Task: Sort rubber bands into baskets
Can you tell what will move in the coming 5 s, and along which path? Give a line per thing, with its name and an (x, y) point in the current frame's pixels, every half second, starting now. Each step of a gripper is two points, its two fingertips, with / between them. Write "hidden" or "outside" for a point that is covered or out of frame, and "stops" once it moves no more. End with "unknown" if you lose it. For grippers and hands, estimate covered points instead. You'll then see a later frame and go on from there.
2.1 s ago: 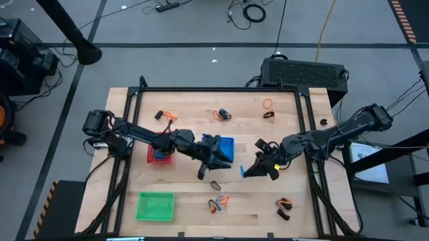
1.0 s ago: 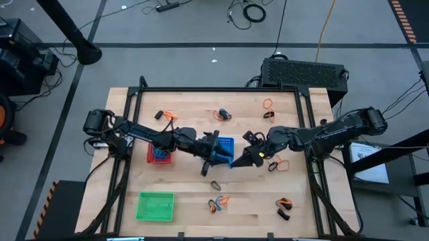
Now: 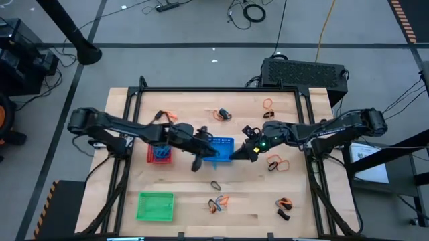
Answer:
blue rubber band: (215, 162) (182, 156) (161, 153) (161, 152) (161, 152) hidden hidden hidden hidden (161, 150) (161, 150)
robot's left gripper: (220, 154)/(220, 154) (172, 142)/(172, 142) (157, 144)/(157, 144) (158, 144)/(159, 147) (156, 143)/(158, 148) (177, 155)/(177, 160) (212, 175)/(211, 181) (219, 193)/(218, 199) (224, 195)/(223, 200) (218, 196)/(217, 201) (217, 192)/(215, 198)
robot's right gripper: (229, 158)/(230, 157) (235, 165)/(236, 164) (245, 172)/(249, 170) (249, 173)/(252, 171) (260, 177)/(264, 174) (265, 186)/(269, 182) (276, 199)/(280, 195) (284, 206)/(288, 201) stops

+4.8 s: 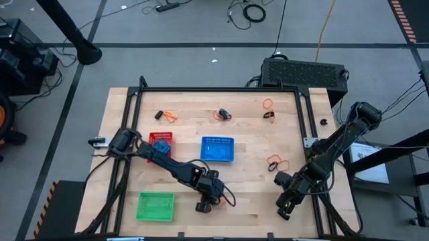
thin blue rubber band: hidden (221, 202) (219, 203) (218, 183) (217, 159) (217, 143) (217, 147) (217, 151) stops
robot's left gripper: (217, 195)/(215, 201) (218, 192)/(216, 197) (219, 193)/(218, 197) (218, 187)/(218, 187) (221, 146)/(221, 146) (219, 141)/(219, 141) (217, 145)/(217, 145) (220, 138)/(220, 139) (220, 136)/(221, 141) (224, 121)/(225, 126) (231, 110)/(232, 114)
robot's right gripper: (283, 204)/(286, 199) (283, 204)/(286, 199) (283, 204)/(286, 198) (283, 204)/(286, 198) (277, 199)/(280, 194) (262, 180)/(266, 175) (245, 162)/(247, 156) (238, 144)/(241, 140) (248, 155)/(252, 151) (277, 185)/(280, 180) (273, 192)/(277, 188)

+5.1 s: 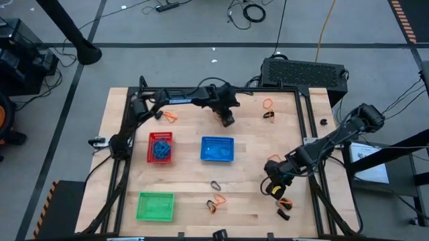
robot's left gripper: (230, 111)/(231, 115) (225, 110)/(226, 114) (201, 101)/(203, 105) (183, 113)/(186, 116) (182, 112)/(186, 115) (182, 112)/(186, 115) (181, 115)/(184, 118) (194, 112)/(197, 115) (208, 119)/(210, 122) (216, 125)/(217, 128) (215, 116)/(217, 121)
robot's right gripper: (274, 193)/(277, 188) (272, 189)/(275, 184) (249, 150)/(252, 146) (228, 122)/(229, 117) (233, 123)/(233, 119) (226, 121)/(226, 117) (231, 120)/(231, 116) (230, 119)/(230, 118) (232, 115)/(232, 115) (230, 120)/(230, 120) (226, 123)/(226, 123)

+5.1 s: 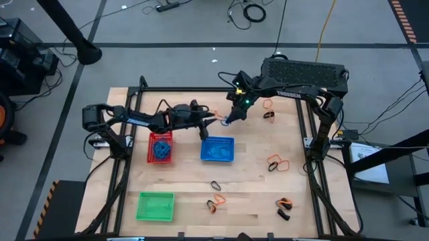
blue rubber band: (225, 121) (223, 119) (221, 117) (221, 116) (221, 117) (211, 117) (189, 128) (168, 143) (162, 147) stops
thin dark rubber band: (225, 123) (223, 120) (222, 118) (221, 117) (221, 116) hidden (221, 112) stops
robot's left gripper: (215, 115)/(217, 119) (216, 112)/(220, 120) (216, 112)/(220, 121) (216, 112)/(219, 118) (219, 115)/(219, 115) (211, 117)/(211, 117) (188, 127)/(188, 127) (159, 148)/(159, 148) (153, 145)/(153, 145) (152, 145)/(154, 147) (148, 144)/(152, 149)
robot's right gripper: (226, 123)/(226, 123) (223, 120)/(223, 120) (221, 118)/(221, 118) (221, 118)/(221, 118) (221, 117)/(221, 117) (224, 106)/(224, 106) (224, 106)/(227, 103) (227, 113)/(230, 110) (257, 139)/(259, 134) (279, 157)/(283, 151) (275, 189)/(276, 182)

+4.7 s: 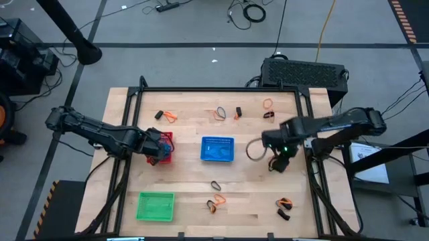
blue rubber band: (283, 203) hidden hidden hidden hidden (272, 201) stops
robot's left gripper: (150, 145)/(153, 148) (149, 142)/(154, 147) (150, 140)/(154, 145) (150, 139)/(155, 144) (147, 137)/(151, 142) (158, 142)/(161, 148) (161, 143)/(165, 148) (165, 143)/(169, 148) (167, 142)/(171, 147) stops
robot's right gripper: (282, 166)/(286, 161) (278, 198)/(278, 191) (275, 203)/(275, 196) (277, 207)/(277, 199) (278, 204)/(278, 204) (267, 190)/(267, 190) (273, 199)/(273, 199) (278, 204)/(279, 201) (276, 202)/(277, 197) (274, 207)/(273, 200) (270, 213)/(270, 205)

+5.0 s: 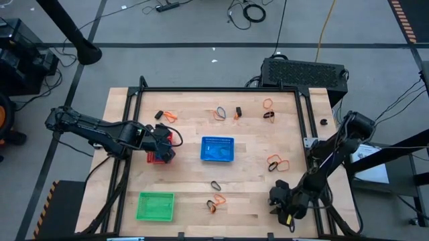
blue rubber band: (274, 204) (269, 206) (264, 202) (257, 182) (253, 167) (252, 160) (249, 154) (246, 149) (244, 146) (220, 146) (191, 148)
robot's left gripper: (169, 141)/(173, 146) (169, 141)/(173, 146) (187, 146)/(189, 151) (215, 147)/(215, 153) (237, 147)/(235, 155) (245, 145)/(244, 153) (245, 143)/(243, 151) (243, 145)/(241, 152) (242, 143)/(242, 143) (236, 143)/(236, 143) (173, 132)/(173, 132)
robot's right gripper: (270, 213)/(270, 205) (271, 210)/(272, 210) (263, 205)/(263, 205) (260, 188)/(260, 188) (253, 169)/(253, 169) (251, 159)/(251, 159) (247, 148)/(247, 148) (245, 146)/(245, 146) (244, 145)/(244, 145) (244, 147)/(242, 143) (244, 152)/(243, 146)

